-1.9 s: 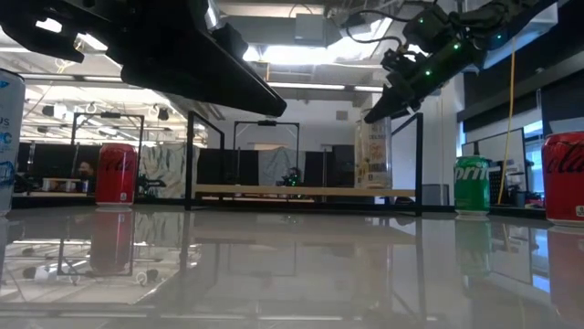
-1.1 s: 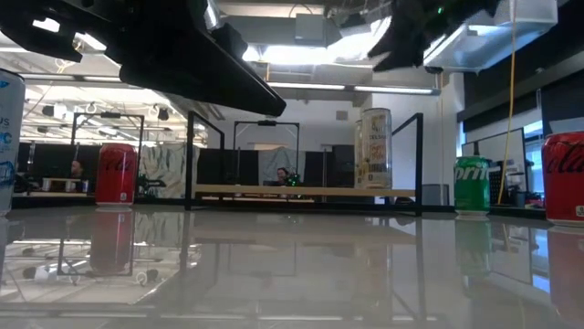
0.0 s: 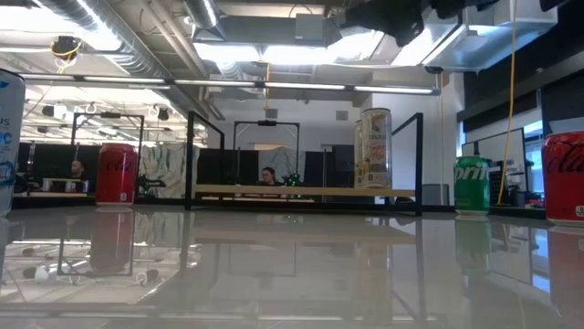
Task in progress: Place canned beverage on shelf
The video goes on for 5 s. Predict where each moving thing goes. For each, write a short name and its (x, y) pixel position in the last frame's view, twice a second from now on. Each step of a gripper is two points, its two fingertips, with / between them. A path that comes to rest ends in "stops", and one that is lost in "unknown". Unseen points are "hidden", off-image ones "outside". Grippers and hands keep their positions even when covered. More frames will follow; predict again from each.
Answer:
white and blue Celsius can: (4, 143) (4, 143) (4, 143) (4, 143) (4, 143) (1, 167) hidden hidden hidden hidden hidden
robot's left gripper: outside (153, 13)/outside (148, 34)/(142, 2) (75, 57)/(84, 40) (12, 78)/(24, 70) outside outside (9, 83)/outside outside outside outside
robot's right gripper: outside/(345, 17) outside/(328, 5) outside/(330, 16) outside/(330, 18) outside/(332, 24) outside/(332, 25) outside/(332, 23) outside/(331, 24) outside/(342, 3) outside outside

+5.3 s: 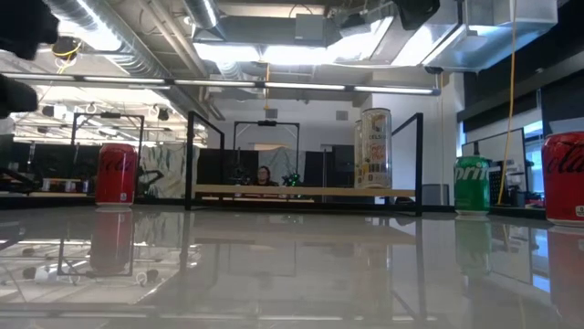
white and blue Celsius can: hidden (59, 46) (114, 9) (215, 5) hidden hidden hidden (306, 14) (297, 29) (304, 46) (311, 63)
robot's left gripper: outside (132, 54)/(94, 31) outside outside outside outside outside outside outside (243, 42)/(245, 8) (243, 84)/(244, 72)
robot's right gripper: outside outside outside outside outside outside outside (312, 48)/(310, 72) (343, 81)/(338, 95) (369, 89)/(356, 107) (379, 74)/(362, 98)

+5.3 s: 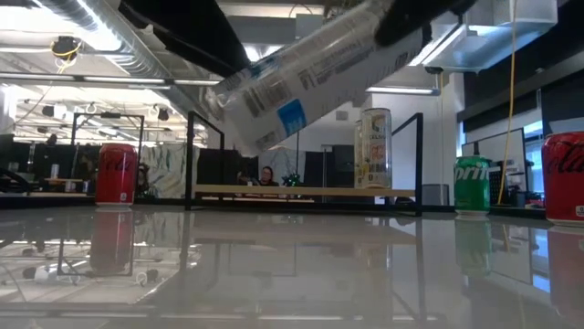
white and blue Celsius can: (315, 73) (325, 58) (359, 80) (400, 98) (405, 121) (401, 142) (396, 141) (393, 141) (393, 141) (385, 140) (368, 140)
robot's left gripper: (248, 82)/(252, 70) (263, 73)/(275, 60) (264, 65)/(274, 54) (220, 28)/outside (218, 28)/outside (218, 28)/outside (220, 26)/outside (233, 28)/outside (314, 97)/(346, 68) (401, 132)/(445, 76) (366, 169)/(404, 145)
robot's right gripper: (373, 36)/(358, 66) outside/(344, 26) (380, 21)/(365, 48) (427, 47)/(416, 75) (414, 76)/(408, 101) (406, 89)/(399, 110) (400, 83)/(391, 110) (421, 1)/(396, 46) (460, 81)/(447, 82) (393, 125)/(403, 121) (390, 122)/(392, 123)

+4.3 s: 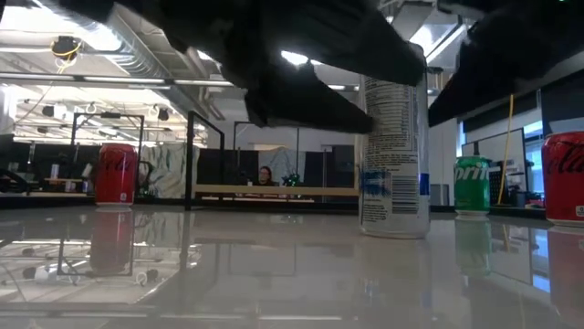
white and blue Celsius can: (393, 141) (373, 140) (360, 141) (356, 141) (347, 140) (347, 139) (367, 142) (366, 141) (362, 140) (358, 139) (356, 139)
robot's left gripper: (374, 126)/(417, 77) (392, 147)/(434, 108) (327, 149)/(362, 133) (323, 164)/(334, 122) (352, 131)/(385, 103) (320, 161)/(346, 155) (299, 124)/(317, 108) (334, 147)/(353, 110) (339, 155)/(367, 140) (303, 147)/(315, 132) (201, 142)/(135, 127)
robot's right gripper: (420, 124)/(425, 118) (384, 118)/(391, 118) (397, 118)/(394, 130) (403, 134)/(401, 135) (362, 109)/(372, 111) (377, 110)/(377, 127) (424, 133)/(410, 148) (382, 121)/(391, 123) (383, 116)/(386, 123) (411, 121)/(403, 135) outside/(370, 20)

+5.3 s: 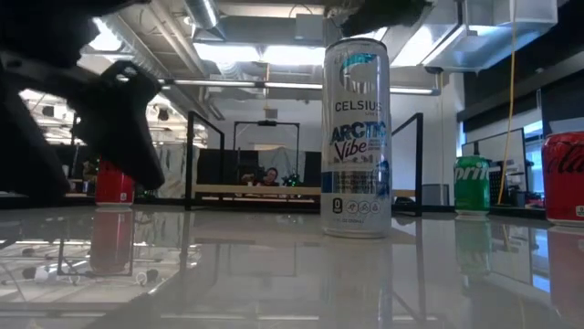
white and blue Celsius can: (356, 139) (356, 139) (356, 139) (345, 105) (325, 59) (320, 75) (335, 98) (337, 121) (334, 139) (335, 151) (336, 151)
robot's left gripper: (155, 189)/(60, 197) (155, 190)/(61, 196) (161, 186)/(73, 191) (166, 183)/(82, 191) (160, 187)/(73, 192) (166, 184)/(79, 195) (232, 179)/(202, 201) (240, 175)/(221, 197) (252, 177)/(245, 197) stops
robot's right gripper: outside/(342, 35) (341, 42)/(341, 76) (339, 59)/(341, 84) (336, 34)/(335, 55) outside (309, 24)/(312, 37) (328, 65)/(330, 72) (331, 87)/(333, 92) (323, 118)/(324, 122) (326, 121)/(327, 125) (330, 123)/(331, 127)

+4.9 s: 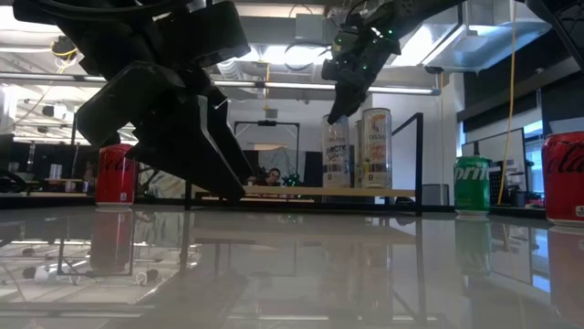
robot's left gripper: (251, 178)/(242, 198) (251, 178)/(243, 198) (252, 177)/(244, 197) (252, 177)/(244, 196) (252, 177)/(245, 196) (254, 172)/(251, 191) (255, 171)/(251, 191) (259, 169)/(255, 186) (293, 141)/(296, 123) (350, 57)/outside (343, 42)/outside
robot's right gripper: (329, 123)/(330, 127) (333, 113)/(334, 118) (330, 113)/(332, 118) (332, 121)/(334, 125) (335, 122)/(338, 127) (335, 123)/(339, 128) (333, 104)/(336, 107) (368, 29)/(362, 56) outside/(472, 24) outside outside

